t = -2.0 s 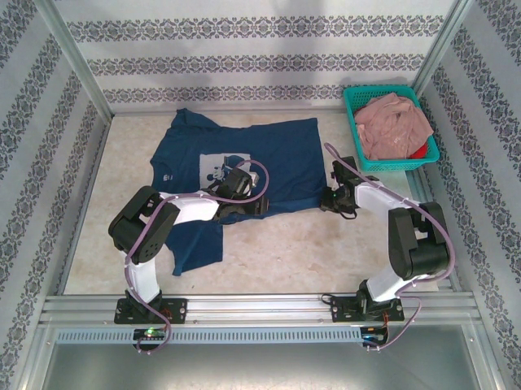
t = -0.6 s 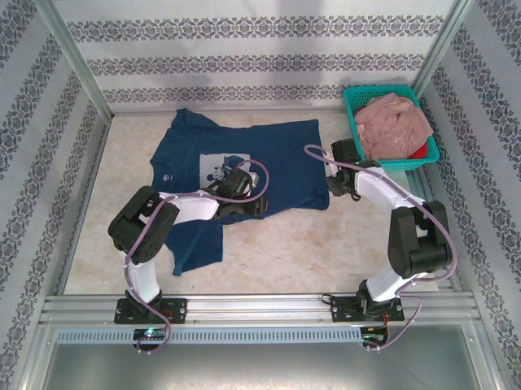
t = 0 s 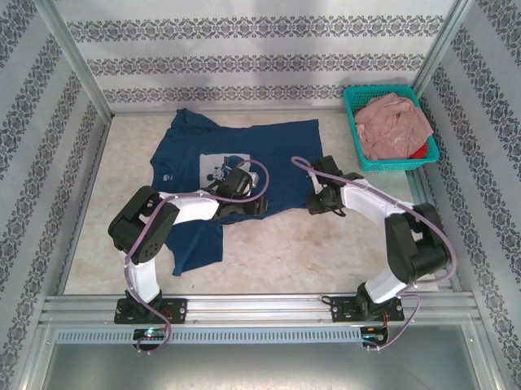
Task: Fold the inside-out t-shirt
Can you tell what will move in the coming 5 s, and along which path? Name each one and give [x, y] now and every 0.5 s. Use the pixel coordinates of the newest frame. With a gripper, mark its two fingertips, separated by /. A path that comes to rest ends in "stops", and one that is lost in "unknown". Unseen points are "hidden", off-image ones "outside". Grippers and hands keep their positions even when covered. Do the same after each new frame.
navy blue t-shirt: [230, 180] [230, 180] [230, 180] [228, 181] [226, 181] [227, 179] [233, 170] [238, 175] [236, 194] [237, 190] [232, 183]
robot's left gripper: [250, 205]/[262, 206] [250, 205]/[262, 206] [250, 205]/[262, 207] [233, 203]/[253, 204] [169, 268]/[194, 260] [181, 267]/[187, 265] [180, 194]/[181, 194] [74, 114]/[75, 114] [138, 70]/[138, 70] [178, 120]/[195, 115] [177, 146]/[195, 137]
robot's right gripper: [314, 207]/[326, 204] [317, 202]/[326, 199] [324, 200]/[326, 200] [328, 192]/[329, 192] [322, 191]/[322, 191] [322, 190]/[323, 190] [339, 164]/[339, 164] [421, 128]/[422, 128] [364, 101]/[365, 101] [309, 114]/[319, 114] [304, 168]/[320, 169]

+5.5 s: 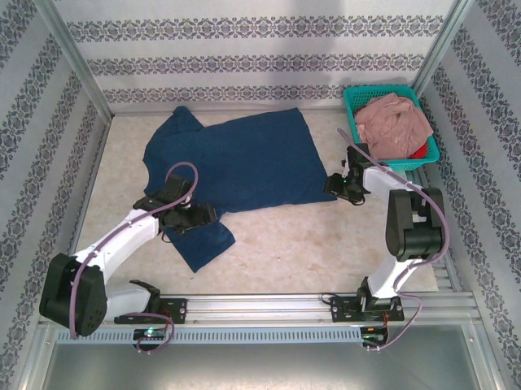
navy blue t-shirt: [227, 175] [227, 175] [227, 175] [227, 175] [234, 178] [242, 180] [245, 177] [245, 173] stops
robot's left gripper: [191, 225]/[211, 218] [183, 236]/[204, 230] [182, 263]/[201, 257] [191, 268]/[200, 266] [194, 264]/[194, 264] [173, 242]/[173, 242] [178, 190]/[178, 190] [178, 172]/[178, 172] [178, 167]/[178, 167] stops
robot's right gripper: [328, 192]/[342, 197] [328, 194]/[336, 197] [332, 190]/[332, 191] [333, 192]/[333, 192] [338, 206]/[338, 206] [350, 219]/[350, 219] [342, 190]/[343, 191] [343, 184]/[343, 184] [339, 182]/[339, 183] [339, 181]/[340, 181] [338, 177]/[339, 177]

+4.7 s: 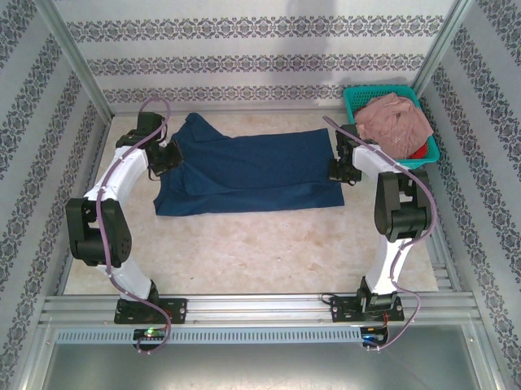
robot's left gripper: [177, 163]/[177, 163] [179, 166]/[180, 166] [180, 163]/[181, 163] [179, 162]/[179, 162] [177, 154]/[177, 154] [170, 164]/[182, 157] [187, 185]/[197, 179] [192, 182]/[195, 181] [198, 160]/[198, 160] [210, 147]/[219, 142] [179, 192]/[191, 185]
robot's right gripper: [340, 179]/[340, 179] [335, 171]/[341, 172] [323, 176]/[331, 177] [317, 180]/[322, 181] [321, 178]/[326, 179] [320, 174]/[329, 175] [313, 174]/[322, 174] [313, 176]/[323, 176] [314, 176]/[323, 176] [316, 179]/[326, 179] [320, 187]/[329, 189]

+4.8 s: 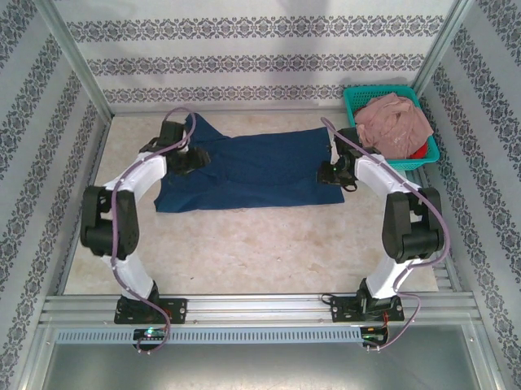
navy blue t-shirt: [245, 170] [247, 179] [251, 193] [251, 193] [251, 193] [251, 193] [251, 193] [251, 193] [251, 193] [251, 198] [252, 205]
robot's left gripper: [193, 167]/[205, 162] [175, 209]/[186, 202] [174, 218]/[185, 210] [186, 186]/[196, 178] [197, 181]/[200, 179] [207, 168]/[208, 168] [205, 171]/[215, 166] [222, 181]/[231, 177] [236, 171]/[242, 169] [197, 195]/[208, 189] [185, 234]/[197, 228]
robot's right gripper: [321, 180]/[331, 181] [328, 200]/[336, 202] [340, 217]/[349, 219] [318, 201]/[327, 202] [318, 201]/[327, 202] [318, 201]/[327, 201] [318, 201]/[327, 201] [318, 201]/[327, 202] [318, 201]/[327, 202] [325, 198]/[334, 201] [335, 220]/[344, 224]

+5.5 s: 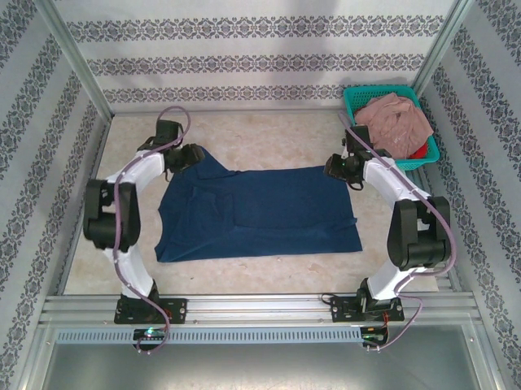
robot's left gripper: [186, 164]/[198, 157] [197, 169]/[206, 165] [200, 173]/[208, 169] [195, 176]/[206, 173] [182, 155]/[193, 150] [178, 162]/[186, 158] [181, 159]/[184, 157] [181, 154]/[183, 153] [184, 153]/[184, 153] [184, 147]/[184, 147] [183, 145]/[183, 145]
robot's right gripper: [330, 171]/[341, 174] [328, 174]/[339, 177] [328, 174]/[339, 178] [328, 178]/[338, 182] [326, 180]/[336, 183] [323, 183]/[334, 187] [324, 184]/[335, 187] [324, 184]/[335, 187] [334, 170]/[346, 174] [331, 159]/[344, 162] [333, 165]/[343, 167]

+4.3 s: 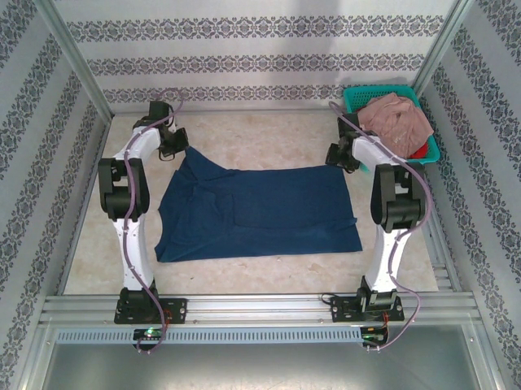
navy blue t-shirt: [253, 211] [253, 211] [253, 211] [253, 211] [253, 211] [253, 210] [254, 213] [256, 218] [256, 222] stops
robot's left gripper: [184, 148]/[184, 148] [183, 146]/[184, 146] [184, 147]/[184, 147] [184, 141]/[184, 141] [183, 141]/[183, 141] [182, 135]/[182, 135] [177, 157]/[177, 157] [180, 185]/[180, 185] [180, 190]/[180, 190] [169, 189]/[169, 189] [174, 212]/[175, 212]
robot's right gripper: [332, 162]/[345, 166] [333, 163]/[344, 166] [337, 166]/[339, 166] [333, 164]/[344, 167] [335, 164]/[341, 166] [337, 163]/[338, 163] [345, 162]/[345, 162] [349, 176]/[350, 176] [355, 190]/[356, 190] [342, 192]/[344, 192] [346, 207]/[352, 208]

